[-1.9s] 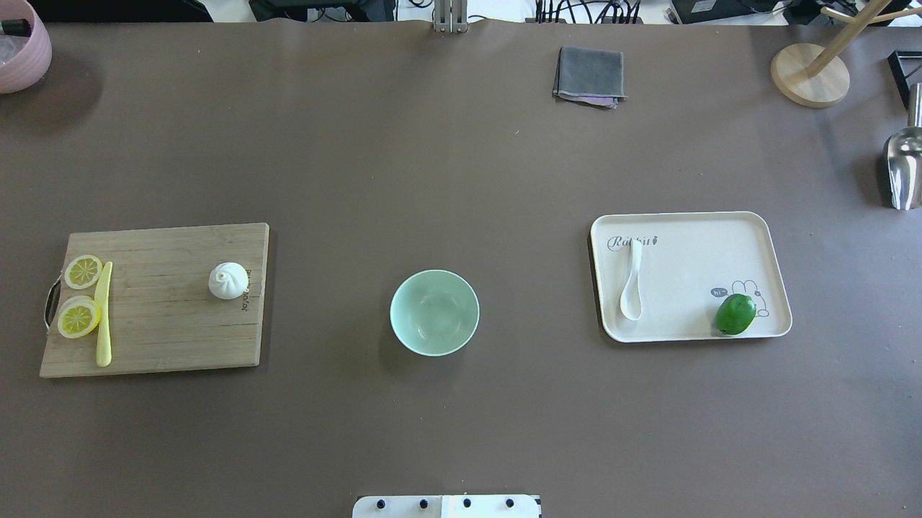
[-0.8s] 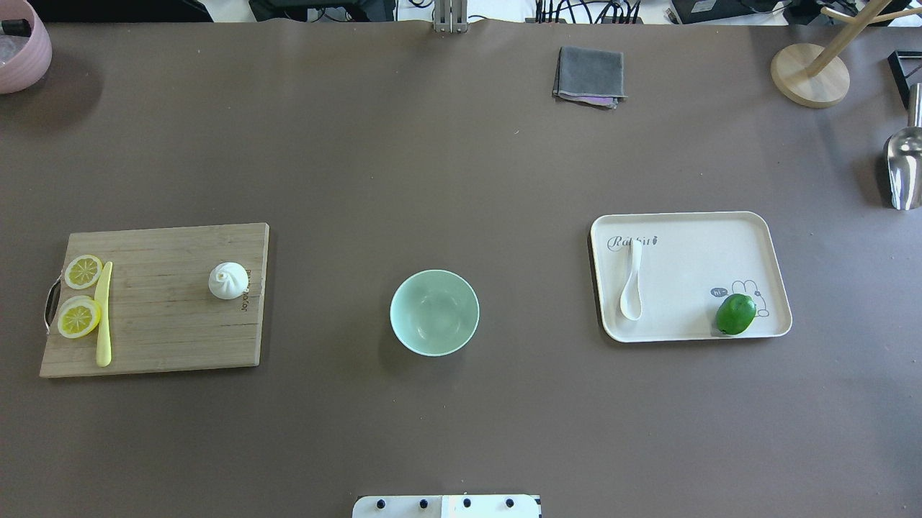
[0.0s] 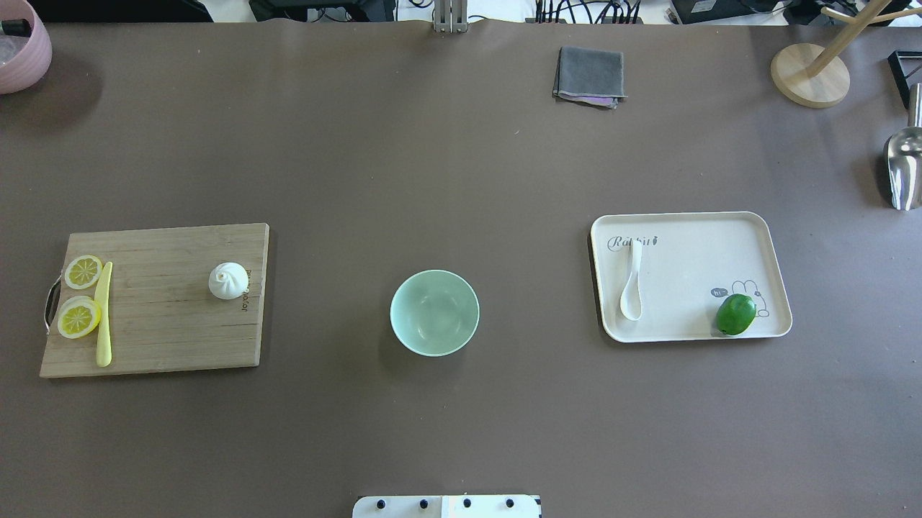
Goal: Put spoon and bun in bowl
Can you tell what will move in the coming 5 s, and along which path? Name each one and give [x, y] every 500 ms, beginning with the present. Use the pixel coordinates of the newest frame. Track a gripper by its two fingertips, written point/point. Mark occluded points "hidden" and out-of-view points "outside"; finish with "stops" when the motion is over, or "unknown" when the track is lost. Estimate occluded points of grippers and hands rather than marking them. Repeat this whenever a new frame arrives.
white ceramic spoon: [632, 283] [632, 283] [632, 283] [632, 283] [632, 283] [632, 283] [633, 283] [636, 284] [635, 284] [613, 275] [548, 264]
robot's right gripper: outside [808, 202]/[870, 207] [695, 235]/[747, 244] [656, 262]/[691, 266] [639, 265]/[670, 268] [632, 261]/[660, 264] [629, 261]/[651, 263] [628, 262]/[647, 264] [630, 263]/[640, 264] [618, 254]/[627, 255] [549, 235]/[559, 239]

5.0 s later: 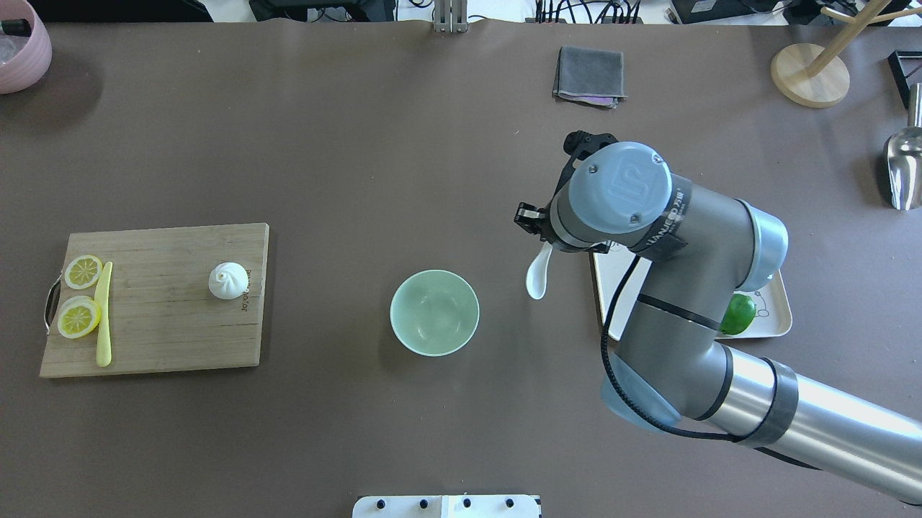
white ceramic spoon: [542, 263] [460, 264] [434, 280] [437, 288] [440, 296] [442, 304] stops
white steamed bun: [228, 281] [228, 281] [228, 281] [228, 281] [228, 281] [228, 281] [228, 280] [235, 277] [266, 263] [297, 250] [396, 282]
robot's left gripper: outside outside outside outside [46, 138]/[93, 149] [178, 211]/[223, 225] [207, 259]/[251, 278] [210, 268]/[251, 286] [236, 272]/[253, 280] [298, 254]/[308, 258] [404, 284]/[416, 288]
robot's right gripper: [544, 235]/[554, 239] [470, 235]/[480, 241] [448, 252]/[457, 258] [449, 242]/[487, 263] [528, 198]/[588, 215] [646, 176]/[709, 182] [722, 173]/[784, 173] [728, 172]/[790, 172] stops

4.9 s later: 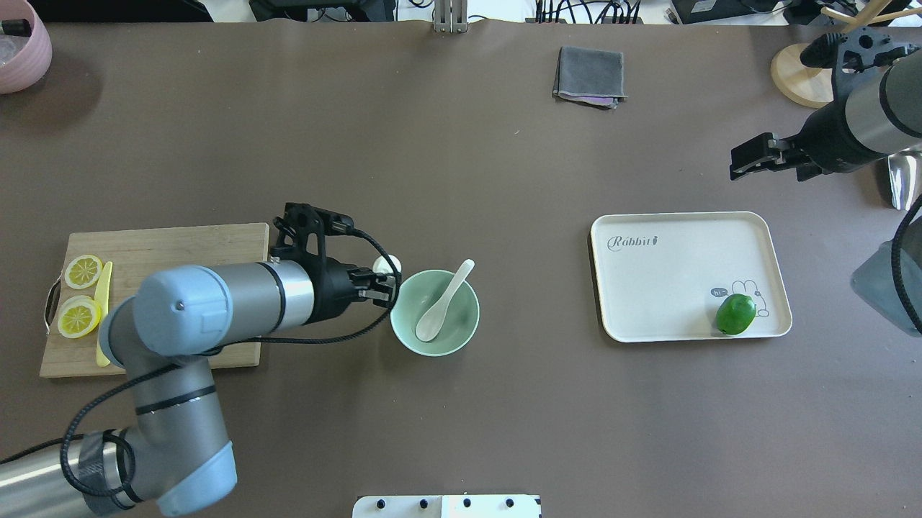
white steamed bun: [386, 272] [435, 318] [442, 320] stops
robot's left gripper: [385, 273]/[395, 277] [431, 312]/[451, 319] [414, 304]/[460, 321] [337, 232]/[386, 246] [158, 152]/[206, 175] outside/[12, 195] outside outside outside outside outside
robot's right gripper: [733, 173]/[795, 173] [735, 172]/[797, 172] [737, 172]/[799, 172] [794, 183]/[858, 179] outside outside outside outside outside outside outside

